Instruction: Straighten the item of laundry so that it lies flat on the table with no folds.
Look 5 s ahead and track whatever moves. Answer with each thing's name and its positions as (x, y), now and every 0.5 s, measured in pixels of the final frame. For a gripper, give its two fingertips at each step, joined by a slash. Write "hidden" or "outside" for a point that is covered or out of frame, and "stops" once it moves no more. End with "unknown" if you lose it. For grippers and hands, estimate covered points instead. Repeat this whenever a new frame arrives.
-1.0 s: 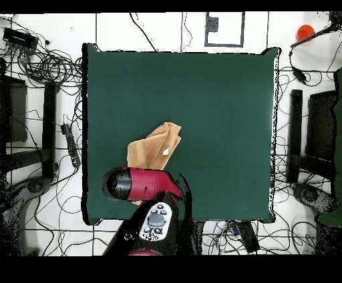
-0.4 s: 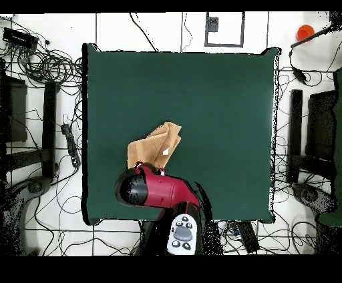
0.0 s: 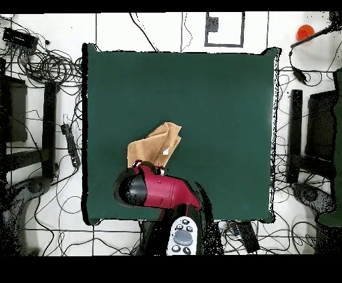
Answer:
gripper: (150, 163)/(160, 166) (150, 163)/(160, 166) (148, 163)/(159, 166) (141, 164)/(152, 166) (138, 159)/(149, 162) (139, 158)/(149, 161) (136, 165)/(147, 167) (133, 166)/(144, 168) (133, 166)/(144, 168) (137, 165)/(147, 168) (145, 163)/(156, 166)

